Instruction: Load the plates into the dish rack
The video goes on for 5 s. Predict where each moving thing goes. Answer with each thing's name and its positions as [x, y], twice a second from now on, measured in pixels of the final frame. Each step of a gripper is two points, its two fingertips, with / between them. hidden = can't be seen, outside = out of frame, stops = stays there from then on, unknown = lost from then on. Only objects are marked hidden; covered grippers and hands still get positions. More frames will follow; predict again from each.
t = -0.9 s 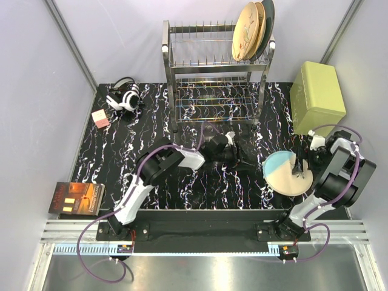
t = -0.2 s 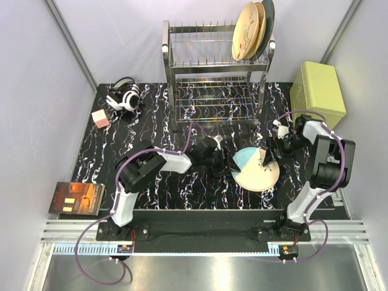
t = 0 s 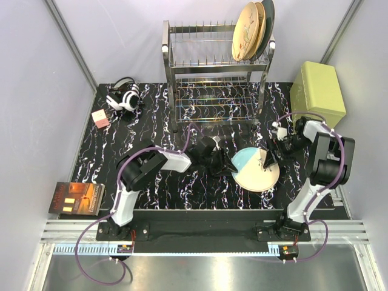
blue and cream plate: [255, 169] [255, 168] [256, 166] [257, 164] [265, 156] [278, 121] [278, 61] [238, 39] [240, 32] hidden hidden
robot's left gripper: [231, 174]/[236, 171] [232, 174]/[234, 172] [233, 174]/[235, 172] [235, 174]/[237, 172] [209, 159]/[223, 157] [175, 152]/[192, 154] [153, 143]/[171, 142] [138, 137]/[155, 133] [139, 140]/[156, 134] [140, 142]/[157, 134] [141, 144]/[158, 136]
robot's right gripper: [264, 167]/[277, 167] [269, 165]/[276, 167] [266, 161]/[269, 164] [267, 161]/[267, 162] [275, 152]/[276, 151] [289, 119]/[291, 118] [292, 67]/[295, 66] [244, 41]/[248, 41] [246, 15]/[250, 15] [238, 22]/[241, 22] [231, 29]/[234, 29]

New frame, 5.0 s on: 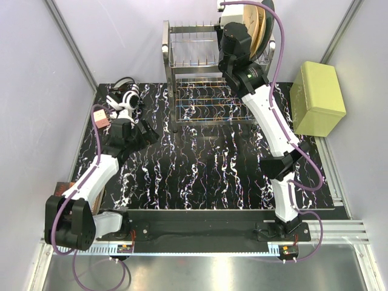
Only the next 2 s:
robot's right gripper: [231, 29]/[234, 29] [235, 26]/[238, 25] [240, 27]/[243, 27] [235, 36]/[238, 35] [234, 32]/[241, 32]

